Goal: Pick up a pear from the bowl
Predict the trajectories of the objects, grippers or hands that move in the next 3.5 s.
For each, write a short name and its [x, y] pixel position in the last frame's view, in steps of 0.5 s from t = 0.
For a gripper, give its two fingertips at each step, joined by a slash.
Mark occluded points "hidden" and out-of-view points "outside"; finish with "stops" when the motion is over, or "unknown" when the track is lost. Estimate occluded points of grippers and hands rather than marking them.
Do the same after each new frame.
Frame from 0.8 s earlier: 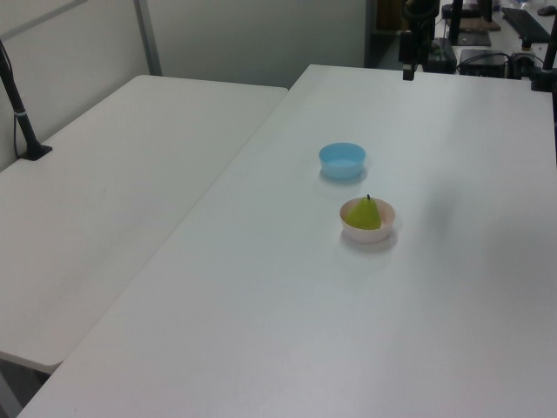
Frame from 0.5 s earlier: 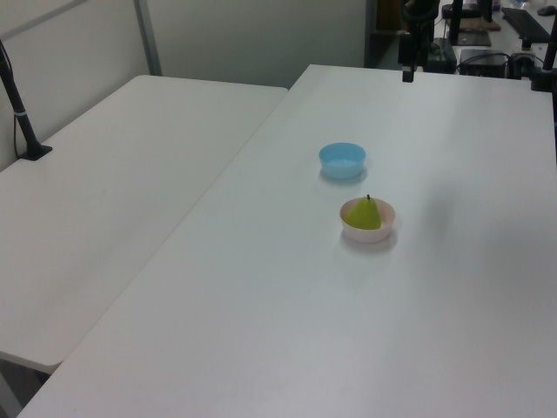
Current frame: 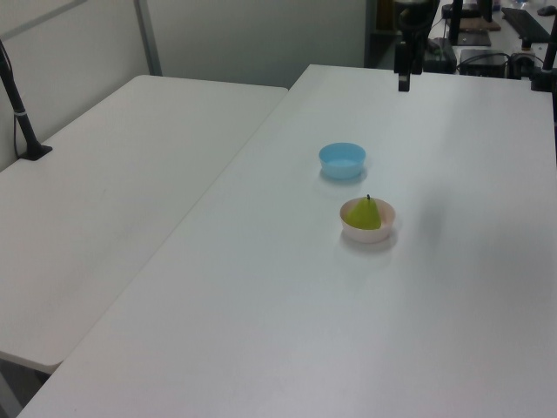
green pear: [364, 215] [364, 215] [364, 215] [363, 217] [362, 218] [363, 190] [389, 141] [393, 161]
gripper: [416, 75]/[405, 91] [382, 124]/[376, 144] [362, 177]/[358, 201] [364, 198]/[361, 224] [364, 216]/[365, 236] [363, 193]/[363, 211] [394, 135]/[394, 148] [399, 157]/[400, 171]

